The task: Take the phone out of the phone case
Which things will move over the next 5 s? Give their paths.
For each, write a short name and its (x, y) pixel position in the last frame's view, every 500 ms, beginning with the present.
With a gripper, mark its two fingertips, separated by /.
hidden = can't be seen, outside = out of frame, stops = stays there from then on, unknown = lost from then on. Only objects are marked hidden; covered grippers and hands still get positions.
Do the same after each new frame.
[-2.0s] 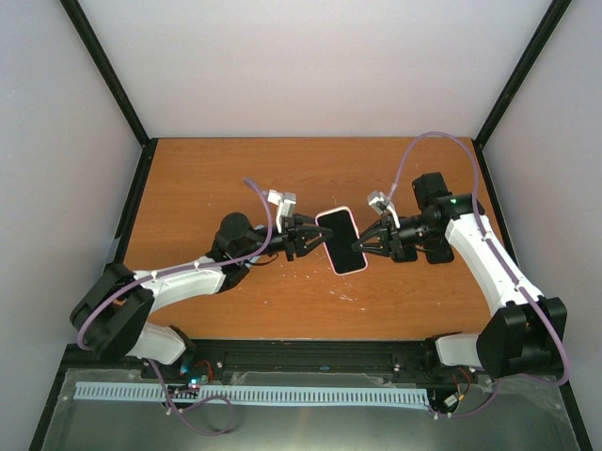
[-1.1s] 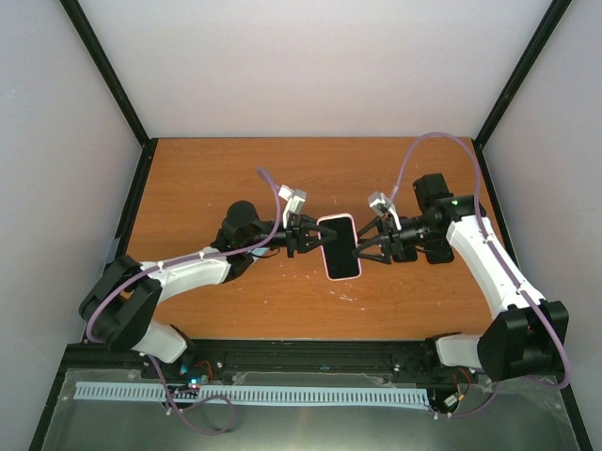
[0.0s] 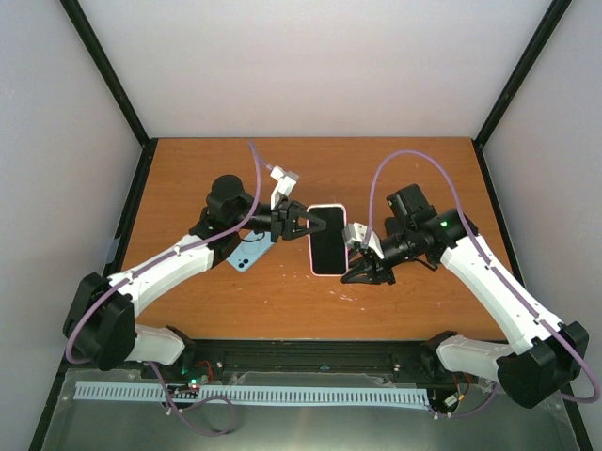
black phone: (328, 240) (325, 240) (324, 239) (323, 238) (319, 234) (317, 229) (317, 227) (317, 227) (321, 217) stops
pink phone case: (328, 240) (325, 240) (324, 239) (323, 238) (319, 234) (317, 229) (317, 227) (317, 227) (321, 217) stops
robot's left gripper: (325, 221)/(325, 223) (323, 221)/(322, 223) (322, 220)/(321, 221) (322, 221)/(321, 222) (318, 220)/(317, 221) (316, 214)/(315, 215) (318, 220)/(316, 221) (320, 210)/(319, 210) (321, 204)/(320, 205) (326, 211)/(325, 212) (323, 206)/(322, 207)
robot's right gripper: (342, 281)/(340, 268) (342, 278)/(341, 272) (340, 277)/(339, 268) (339, 276)/(338, 270) (335, 271)/(334, 266) (333, 262)/(332, 258) (331, 269)/(330, 265) (333, 254)/(332, 251) (333, 238)/(333, 233) (334, 239)/(334, 231) (328, 233)/(328, 231)

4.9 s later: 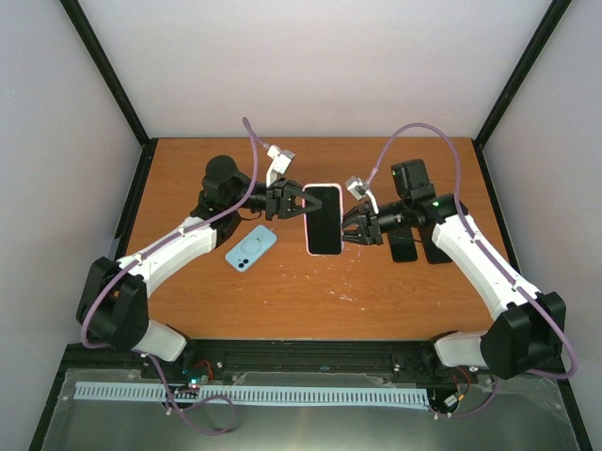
black phone: (324, 219) (327, 216) (338, 218) (351, 220) (355, 220) (356, 217) (357, 213) (356, 212) (353, 210) (354, 205) (338, 186)
pink phone case: (324, 219) (327, 216) (338, 218) (352, 220) (356, 220) (357, 217) (358, 213) (357, 212) (355, 211) (356, 207) (374, 208)
robot's left gripper: (324, 207)/(323, 208) (318, 205)/(317, 207) (303, 201)/(313, 206) (333, 229)/(352, 245) (349, 231)/(365, 248) (347, 226)/(361, 243) (346, 221)/(358, 237) (348, 219)/(355, 230) (349, 221)/(352, 227) (350, 220)/(351, 221) (325, 189)/(327, 190)
robot's right gripper: (329, 234)/(329, 230) (328, 232)/(328, 231) (347, 229)/(348, 229) (357, 231)/(359, 231) (360, 233)/(362, 233) (360, 231)/(362, 231) (358, 228)/(360, 229) (356, 226)/(357, 227) (354, 224)/(355, 225) (355, 222)/(356, 223) (377, 222)/(379, 222)

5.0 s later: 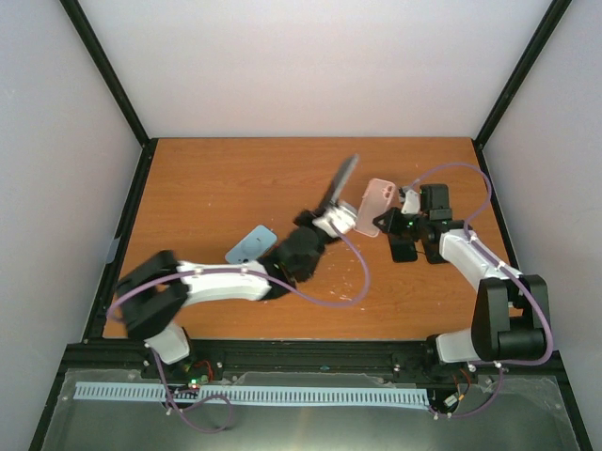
black phone: (338, 186) (313, 207) (325, 232) (329, 243) (327, 246) (328, 246) (328, 246) (329, 246) (335, 245) stops
pink phone case: (374, 208) (393, 202) (400, 199) (399, 204) (393, 208) (374, 224) (366, 239) (362, 242) (364, 243) stops
robot's left gripper: (331, 194)/(333, 195) (309, 207)/(311, 208) (325, 240)/(327, 241) (332, 254)/(339, 261) (328, 246)/(351, 264) (301, 244)/(325, 248) (303, 260)/(325, 262) (313, 261)/(331, 262) (323, 257)/(340, 259) (328, 256)/(345, 257) (304, 235)/(332, 240)
robot's right gripper: (374, 221)/(376, 222) (392, 218)/(394, 219) (401, 212)/(404, 212) (401, 218)/(404, 219) (395, 219)/(397, 220) (379, 237)/(381, 238) (371, 252)/(373, 253) (367, 253)/(368, 254) (368, 250)/(376, 252) (370, 240)/(381, 242) (373, 231)/(383, 229)

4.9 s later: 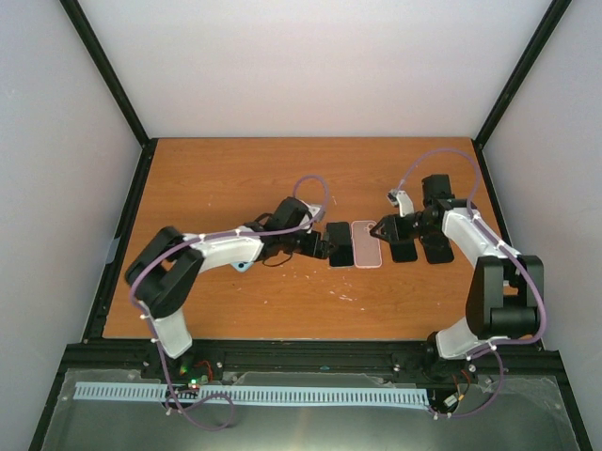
phone with light blue case: (251, 248) (251, 248) (252, 248) (259, 252) (261, 254) (267, 259) (303, 255) (313, 254) (314, 254) (315, 254) (333, 236)
robot's left gripper: (316, 243)/(338, 248) (247, 233)/(279, 235) (234, 243)/(265, 246) (245, 252)/(276, 258) (246, 254)/(275, 260) (255, 258)/(280, 264) (294, 257)/(312, 259) (307, 255)/(320, 256) (309, 256)/(321, 257) (310, 257)/(321, 258) (287, 215)/(301, 223)
robot's right gripper: (371, 233)/(381, 232) (374, 224)/(386, 219) (376, 225)/(387, 220) (376, 226)/(387, 221) (376, 227)/(386, 223) (374, 232)/(381, 225) (357, 252)/(357, 228) (339, 264)/(332, 245) (332, 259)/(325, 244) (326, 255)/(325, 252) (343, 244)/(342, 240)

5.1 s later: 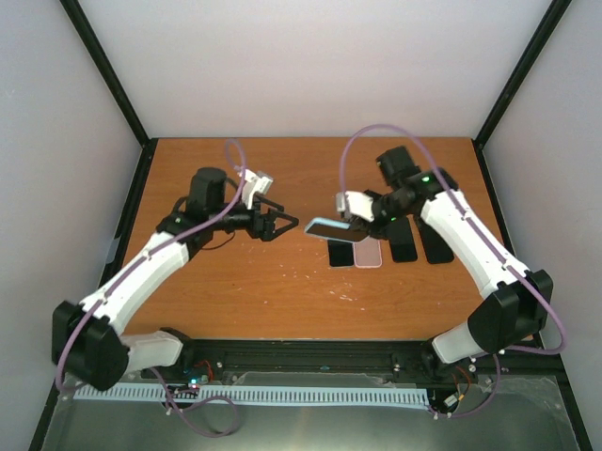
phone with light blue case: (338, 230) (339, 226) (340, 221) (340, 221) (337, 223) (325, 227) (326, 227) (330, 223) (329, 224) (329, 227) (329, 231)
robot's left gripper: (284, 210)/(297, 222) (297, 213)/(307, 228) (321, 205)/(324, 213) (332, 207)/(332, 210) (333, 214)/(333, 215) (319, 214)/(319, 216) (321, 208)/(321, 210) (325, 206)/(324, 207) (325, 207)/(324, 208) (324, 209)/(323, 210) (325, 213)/(324, 214)
robot's right gripper: (349, 232)/(349, 228) (354, 218)/(354, 216) (354, 224)/(354, 223) (353, 224)/(354, 223) (353, 227)/(354, 219) (358, 244)/(361, 218) (351, 263)/(350, 242) (352, 267)/(350, 246) (345, 262)/(344, 247) (341, 262)/(340, 253) (340, 268)/(339, 259)

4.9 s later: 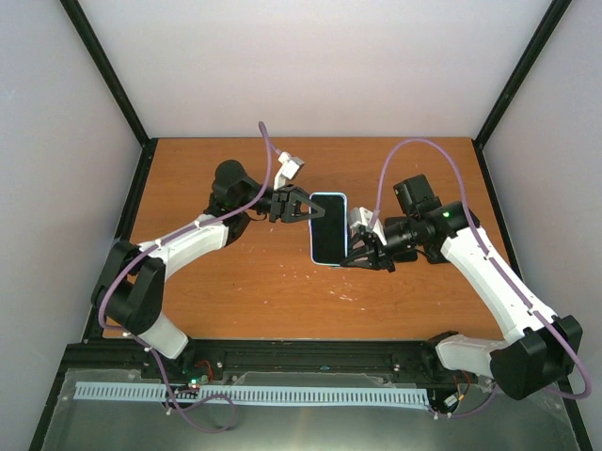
phone with light blue case: (329, 229) (328, 235) (326, 237) (317, 235) (314, 236) (314, 232) (315, 229) (318, 231) (319, 229) (320, 227) (320, 220)
robot's left gripper: (325, 210)/(324, 211) (325, 216)/(324, 217) (325, 219)/(324, 219) (316, 217)/(314, 217) (313, 218)/(311, 219) (311, 218)/(310, 219) (311, 212)/(309, 213) (314, 215)/(312, 217) (313, 216)/(312, 217) (318, 213)/(316, 214) (317, 206)/(316, 206)
robot's right gripper: (341, 264)/(340, 255) (339, 272)/(337, 264) (338, 273)/(337, 265) (331, 270)/(329, 262) (328, 271)/(326, 264) (329, 269)/(327, 262) (331, 262)/(329, 256) (335, 263)/(333, 257) (335, 263)/(332, 257) (338, 258)/(336, 252) (337, 249)/(336, 241)

